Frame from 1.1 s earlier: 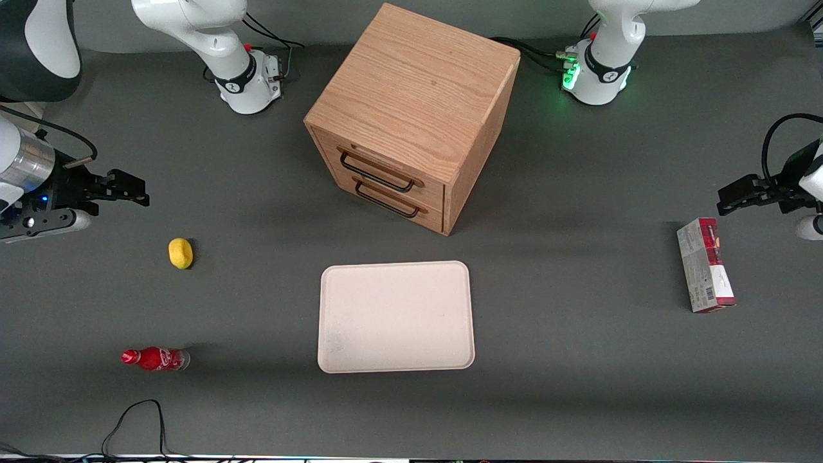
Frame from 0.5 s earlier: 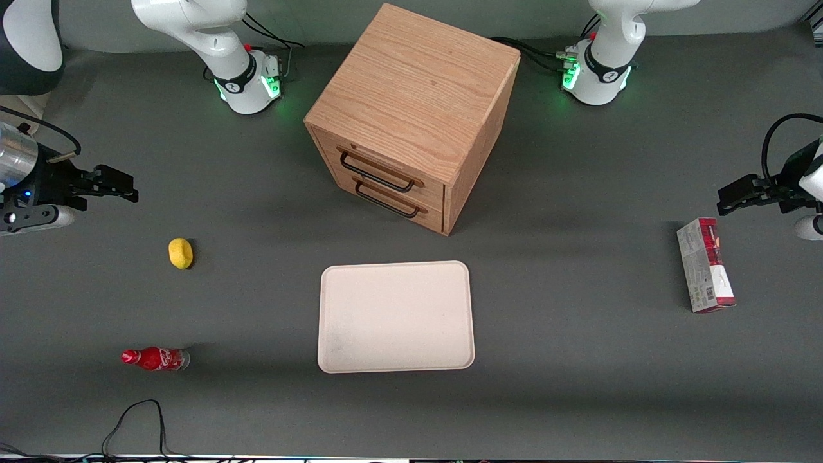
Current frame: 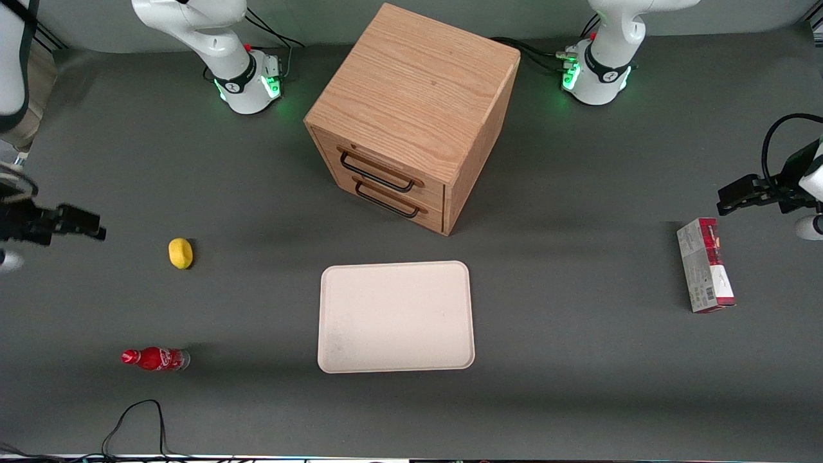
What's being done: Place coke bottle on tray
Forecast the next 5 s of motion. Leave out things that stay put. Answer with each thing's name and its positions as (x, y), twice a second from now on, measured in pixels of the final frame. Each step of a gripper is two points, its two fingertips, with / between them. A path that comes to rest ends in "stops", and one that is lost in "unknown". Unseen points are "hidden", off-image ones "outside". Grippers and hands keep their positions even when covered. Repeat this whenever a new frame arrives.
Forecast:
red coke bottle: (157, 359) (157, 359) (157, 359) (157, 359) (157, 359) (157, 359) (158, 353) (159, 341) (109, 282) (120, 229) (166, 243)
gripper: (53, 243)/(103, 238) (73, 323)/(116, 321) (75, 335)/(119, 329) (97, 360)/(139, 354) (111, 364)/(152, 358) (119, 363)/(151, 358) (134, 362)/(147, 359) (133, 346)/(147, 344) (71, 285)/(87, 282) (82, 226)/(98, 224) (98, 215)/(114, 213)

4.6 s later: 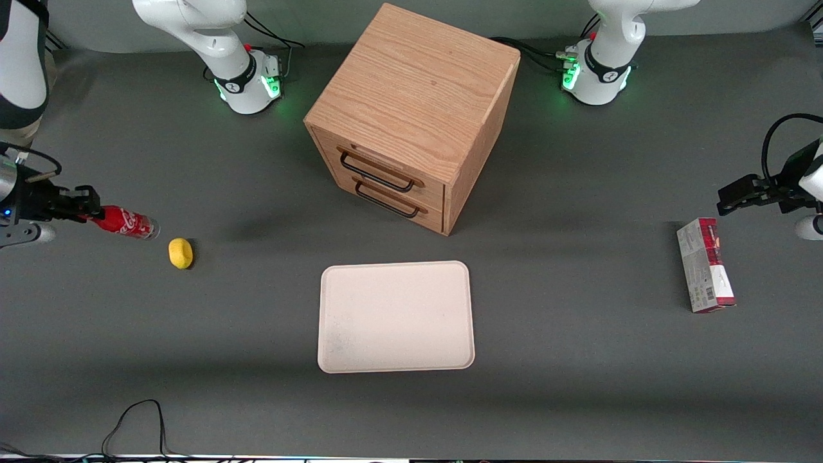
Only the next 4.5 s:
red coke bottle: (122, 221) (173, 246) (228, 275) (300, 321) (318, 332) (322, 334) stops
gripper: (87, 220)/(103, 217) (107, 219)/(122, 216) (203, 276)/(219, 277) (282, 322)/(296, 326) (312, 332)/(325, 336) (307, 332)/(332, 339) (299, 330)/(337, 341) (287, 320)/(326, 329) (179, 261)/(224, 256) (132, 199)/(178, 192)

